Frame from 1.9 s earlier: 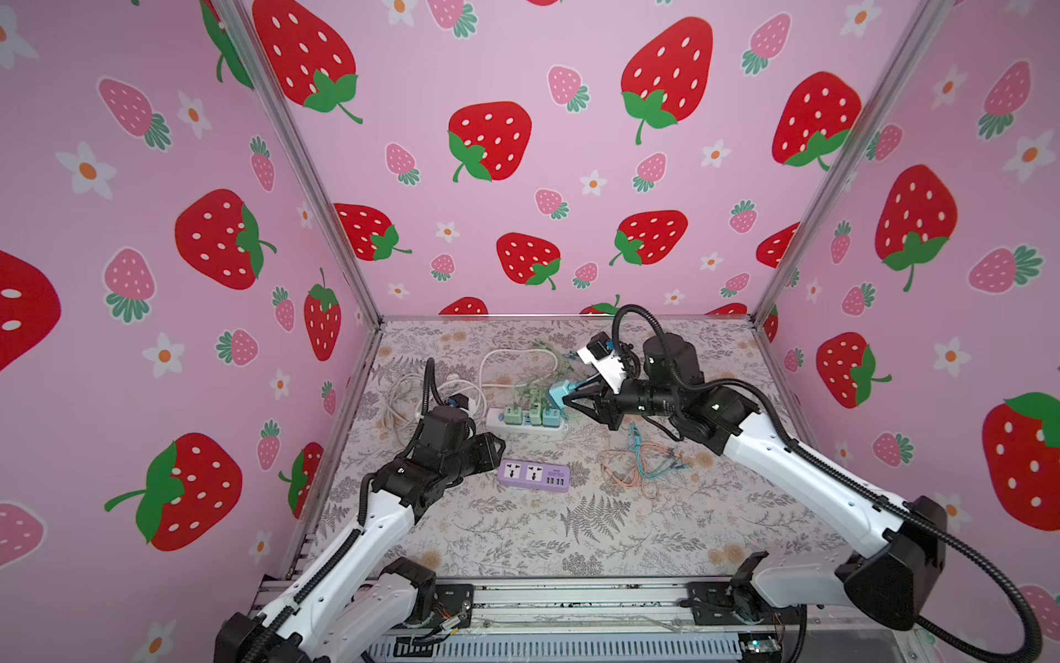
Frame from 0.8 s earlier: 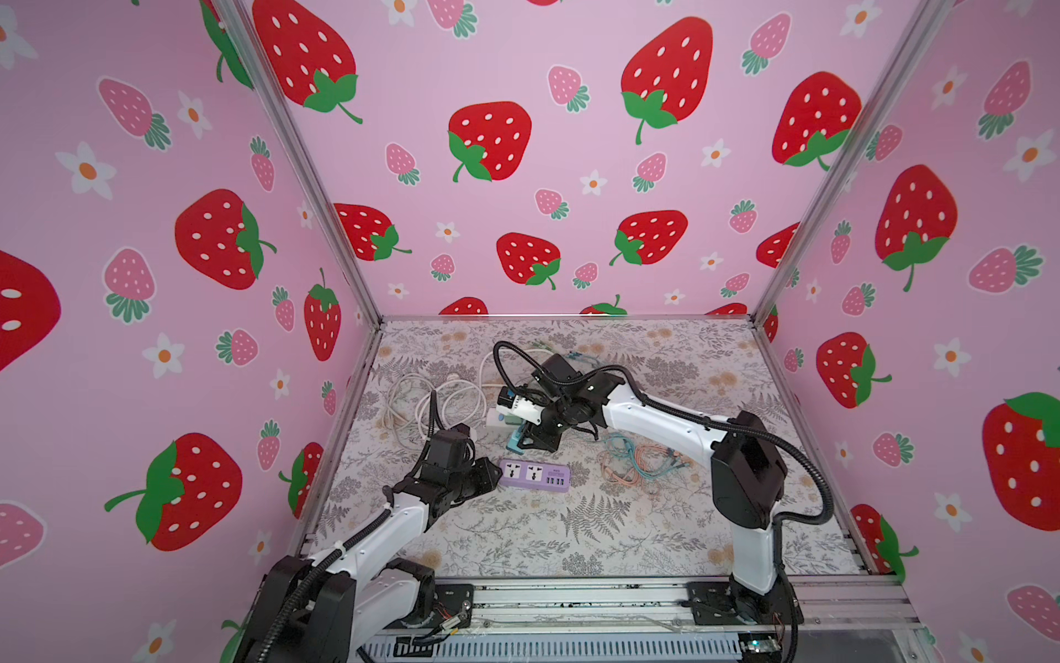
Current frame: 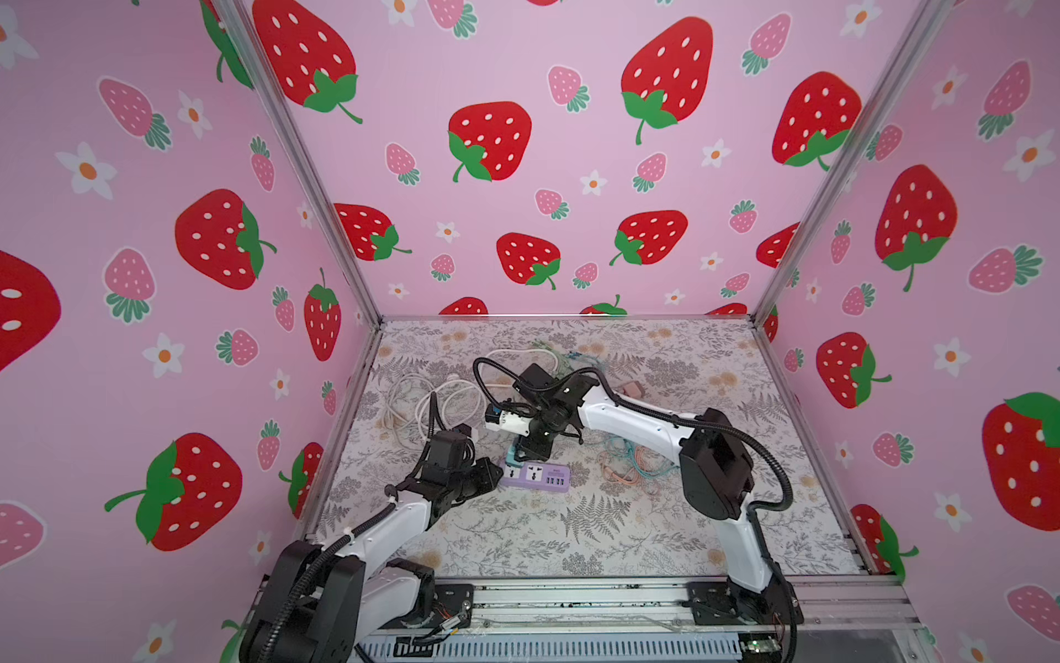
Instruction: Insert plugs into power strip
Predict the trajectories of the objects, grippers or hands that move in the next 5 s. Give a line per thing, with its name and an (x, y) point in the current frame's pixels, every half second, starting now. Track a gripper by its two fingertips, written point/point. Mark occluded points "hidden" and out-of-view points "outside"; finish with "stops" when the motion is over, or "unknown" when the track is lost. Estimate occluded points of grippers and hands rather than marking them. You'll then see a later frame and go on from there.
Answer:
robot's left gripper: (497, 473)/(502, 471) (497, 472)/(502, 471) (497, 473)/(501, 472) (496, 474)/(500, 472) (494, 473)/(497, 472) (484, 473)/(495, 469) (478, 471)/(492, 465) (477, 472)/(492, 465) (476, 466)/(491, 459) (475, 464)/(490, 457) (475, 457)/(490, 451)
robot's right gripper: (516, 460)/(519, 450) (515, 461)/(518, 451) (513, 462)/(516, 452) (513, 462)/(516, 452) (514, 464)/(517, 453) (515, 467)/(518, 457) (513, 465)/(515, 454) (514, 468)/(519, 453) (520, 481)/(527, 457) (530, 498)/(533, 472) (574, 426)/(586, 412)

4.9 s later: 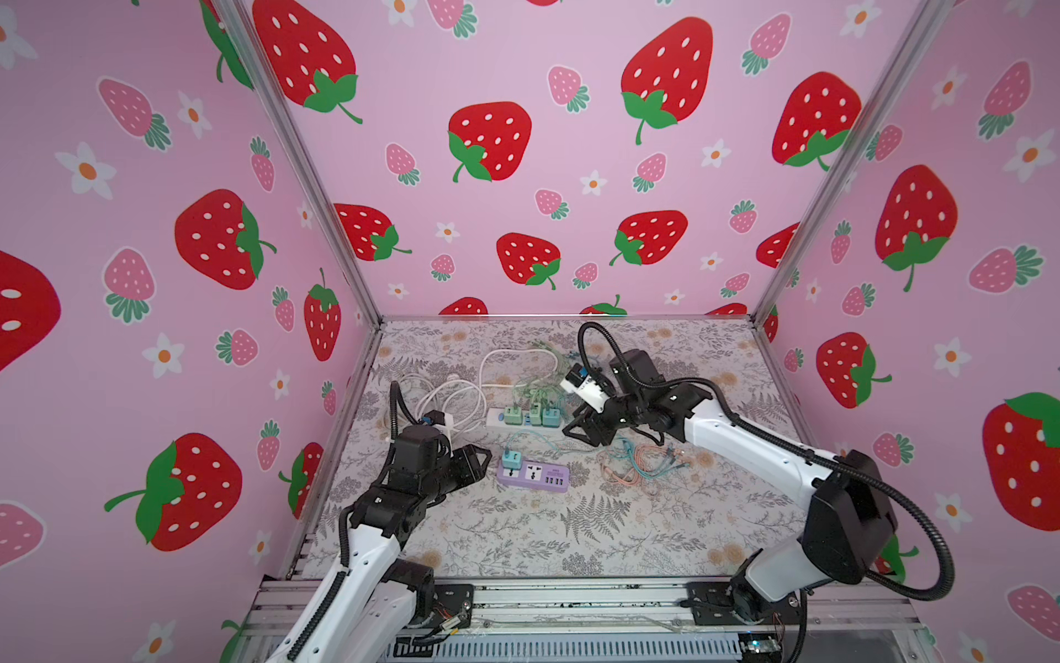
pink plug: hidden hidden hidden hidden hidden hidden (628, 336) (631, 309) (647, 275) (658, 262) (634, 319)
robot's left gripper: (475, 458)/(490, 452) (472, 451)/(489, 445) (472, 455)/(489, 450) (474, 456)/(491, 451) (475, 455)/(493, 450) (475, 454)/(492, 450) (476, 454)/(493, 450) (487, 452)/(502, 449) (490, 451)/(505, 449) (493, 450)/(507, 448) (507, 429)/(520, 430)
robot's right gripper: (563, 434)/(573, 418) (618, 406)/(641, 401) (620, 394)/(646, 397) (620, 386)/(643, 394) (617, 375)/(638, 383) (620, 376)/(635, 380) (615, 350)/(630, 351) (618, 304)/(636, 299) (638, 271)/(659, 264) (645, 252)/(668, 242) (620, 321)/(635, 306)

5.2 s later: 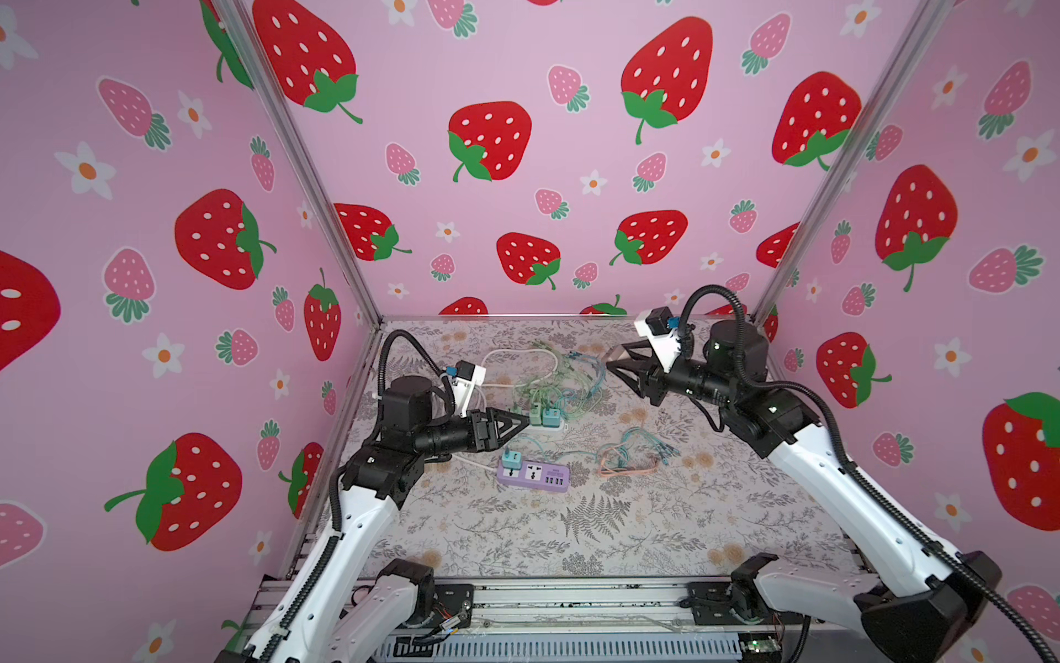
pink plug: (619, 358) (595, 406) (583, 419) (579, 418) (578, 416) (583, 413) (590, 383) (585, 375) stops
robot's left gripper: (512, 422)/(526, 422) (553, 419)/(566, 416) (566, 417)/(577, 414) (572, 420)/(580, 417) (573, 424)/(577, 421) (575, 417)/(580, 415) (579, 383)/(583, 383) (574, 376)/(577, 378) (571, 382)/(574, 384) stops
robot's right gripper: (607, 364)/(618, 349) (585, 415)/(591, 398) (575, 431)/(580, 413) (571, 433)/(575, 414) (570, 430)/(574, 411) (584, 427)/(598, 395) (604, 421)/(618, 404) (594, 404)/(604, 396) (584, 389)/(592, 383) (580, 392)/(583, 387) (581, 391)/(583, 387)

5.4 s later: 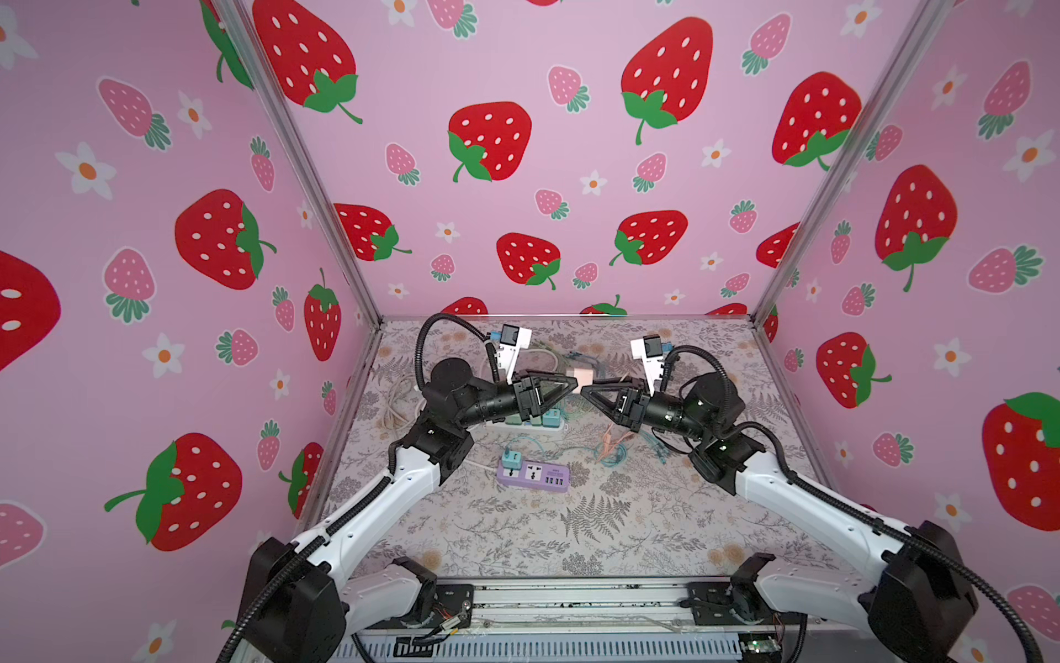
pink plug: (581, 378) (581, 378) (580, 378) (577, 382) (579, 382) (575, 398) (554, 443) (545, 452) stops
robot's left gripper: (571, 383)/(573, 386) (570, 384)/(572, 388) (569, 385)/(572, 389) (568, 392)/(572, 397) (552, 400)/(559, 407) (506, 416)/(520, 416) (472, 446)/(487, 436) (473, 465)/(488, 454) (479, 469)/(492, 459) (484, 468)/(496, 459) (490, 469)/(498, 463)
robot's right gripper: (581, 390)/(583, 386) (580, 388)/(581, 383) (580, 386)/(580, 382) (581, 388)/(580, 384) (584, 393)/(586, 389) (579, 397)/(585, 390) (557, 455)/(560, 445) (544, 465)/(547, 454) stops

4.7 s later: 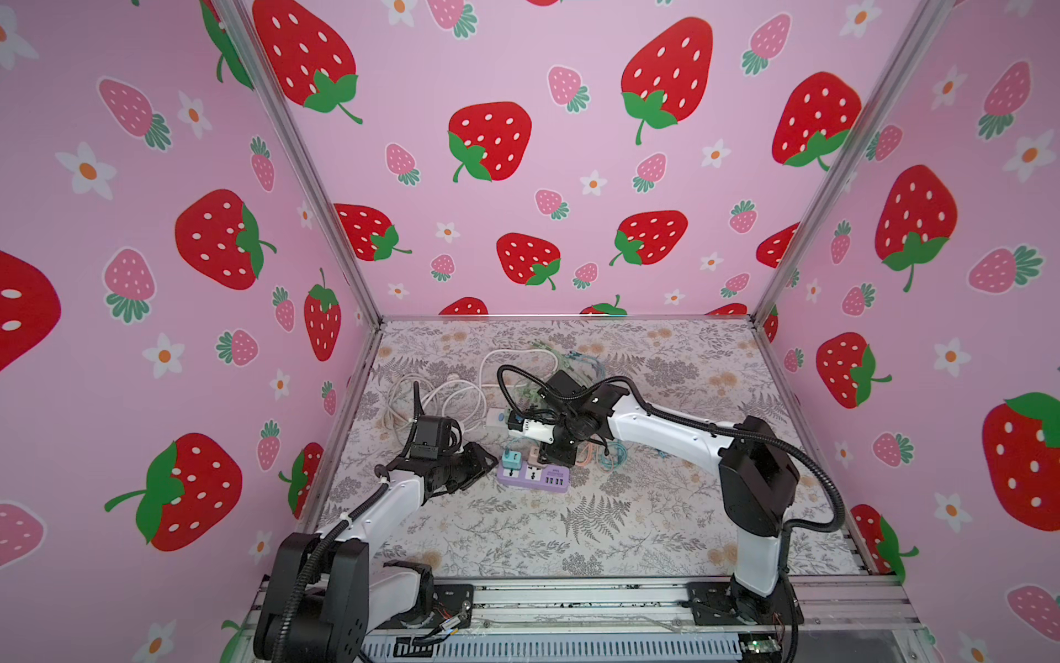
robot's left gripper: (486, 467)/(496, 460) (491, 469)/(499, 463) (496, 472)/(502, 467) (497, 470)/(501, 467) (497, 469)/(501, 467) (498, 469)/(501, 467) (496, 469)/(500, 466) (485, 462)/(497, 454) (474, 455)/(491, 444) (455, 437)/(478, 422) (428, 407)/(456, 391)
robot's right gripper: (540, 462)/(542, 451) (539, 464)/(541, 453) (538, 464)/(540, 453) (537, 466)/(538, 455) (536, 466)/(538, 455) (536, 467)/(538, 456) (536, 468)/(538, 457) (535, 468)/(537, 457) (534, 474)/(539, 455) (545, 477)/(554, 446) (578, 422)/(602, 391)

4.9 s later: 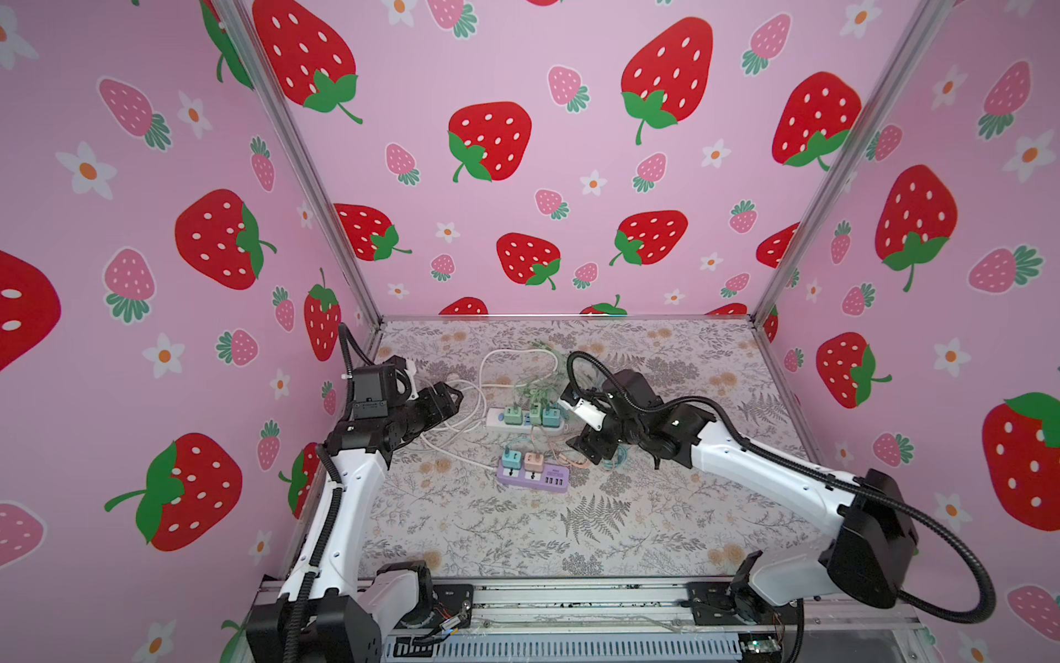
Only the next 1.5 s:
robot's left gripper: (434, 409)/(460, 393) (409, 400)/(442, 388) (411, 418)/(445, 409) (431, 409)/(465, 407)
robot's right gripper: (568, 443)/(586, 411) (617, 387)/(656, 365) (675, 397)/(719, 393) (698, 408)/(740, 409)

